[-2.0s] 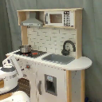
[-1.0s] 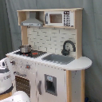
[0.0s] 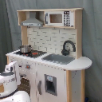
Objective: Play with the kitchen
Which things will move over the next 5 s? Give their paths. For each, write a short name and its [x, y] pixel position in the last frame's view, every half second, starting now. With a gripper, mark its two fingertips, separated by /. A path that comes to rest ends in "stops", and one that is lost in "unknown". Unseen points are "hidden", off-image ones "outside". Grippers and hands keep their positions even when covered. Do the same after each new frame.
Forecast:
white oven door with window: [23, 87] [23, 87] [23, 87] [23, 87] [23, 87] [23, 87] [21, 88] [17, 89] [13, 90] [11, 90] [11, 90]
white robot gripper: [21, 66]/[22, 76] [23, 69]/[24, 78] [24, 71]/[24, 78] [24, 72]/[24, 77] [23, 73]/[24, 77] [23, 75]/[23, 77] [20, 77]/[21, 78] [15, 77]/[16, 79] [11, 78]/[11, 80] [9, 78]/[9, 81] [8, 77]/[9, 83]

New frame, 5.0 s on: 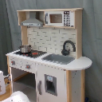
white robot gripper: [8, 77]/[9, 83] [4, 71]/[5, 80] [2, 70]/[2, 80] [2, 70]/[1, 81] [2, 67]/[0, 78] [2, 61]/[1, 73] [0, 50]/[4, 62] [4, 49]/[8, 61] [7, 49]/[10, 61] [8, 50]/[10, 63] [8, 52]/[10, 64]

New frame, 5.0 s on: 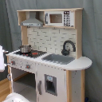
white robot gripper: [8, 52]/[10, 64] [9, 55]/[10, 67] [12, 58]/[12, 69] [16, 61]/[16, 72] [19, 64]/[18, 74] [21, 66]/[19, 75] [22, 67]/[21, 76] [23, 68]/[22, 77] [22, 69]/[22, 78] [22, 70]/[22, 79] [21, 71]/[22, 80]

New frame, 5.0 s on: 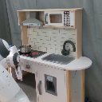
white robot gripper: [21, 71]/[22, 80] [21, 72]/[23, 82] [21, 74]/[24, 83] [21, 74]/[24, 83] [21, 73]/[25, 82] [21, 74]/[24, 83] [19, 75]/[22, 84] [16, 75]/[19, 84] [13, 75]/[16, 84] [10, 75]/[13, 84] [8, 74]/[11, 84]

